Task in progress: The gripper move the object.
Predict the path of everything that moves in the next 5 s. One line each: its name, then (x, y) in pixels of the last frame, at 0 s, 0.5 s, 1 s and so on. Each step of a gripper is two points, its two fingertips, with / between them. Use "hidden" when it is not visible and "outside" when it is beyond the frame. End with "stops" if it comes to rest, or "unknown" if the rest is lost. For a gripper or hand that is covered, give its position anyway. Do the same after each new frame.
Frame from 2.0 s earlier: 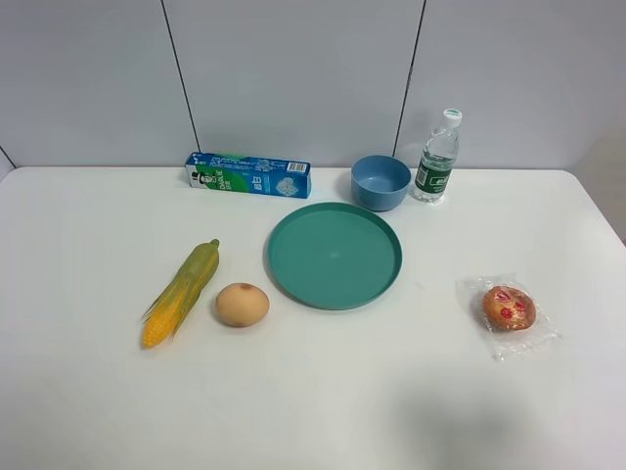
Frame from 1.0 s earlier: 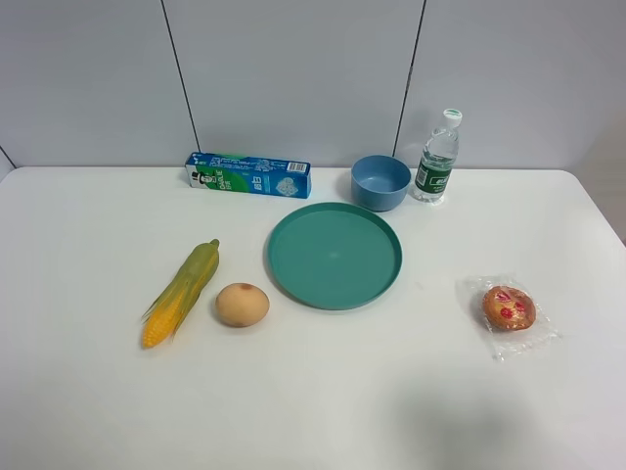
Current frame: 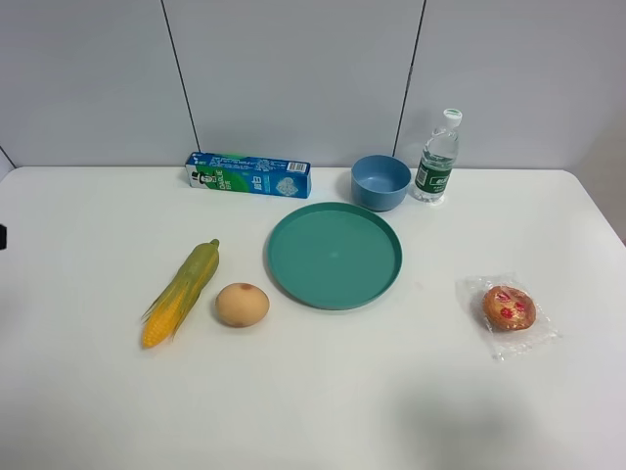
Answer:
yellow corn cob with green husk: (181, 293) (181, 293) (181, 293) (181, 293) (180, 293) (175, 294) (171, 288) (154, 240) (213, 194) (297, 172) (333, 213)
black robot gripper: (4, 247)/(0, 243) (105, 219)/(71, 216) (169, 238)/(104, 234) (190, 261)/(132, 254) (202, 269)/(153, 262) (198, 274)/(161, 268) (194, 270)/(162, 264) (182, 220)/(147, 214) (242, 177)/(204, 173) (325, 157)/(290, 151) (360, 203)/(329, 194)

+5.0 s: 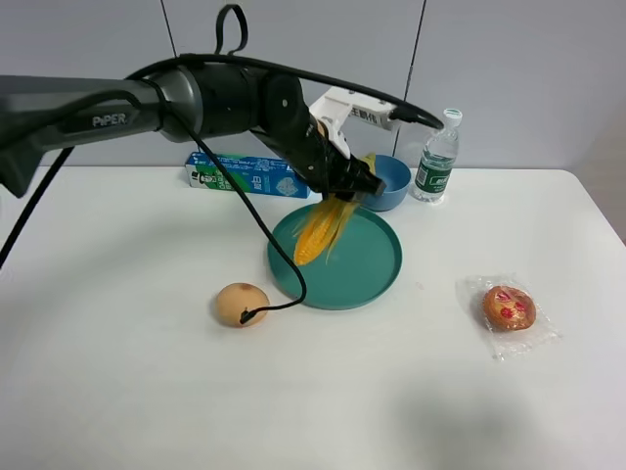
yellow corn cob with green husk: (333, 211) (334, 234) (340, 251) (345, 257) stops
black robot gripper: (360, 201)/(329, 192) (360, 225)/(330, 216) (367, 237)/(329, 221) (318, 201)/(272, 182) (228, 140)/(178, 123) (145, 108)/(80, 93) (50, 122)/(14, 129) outside outside outside outside

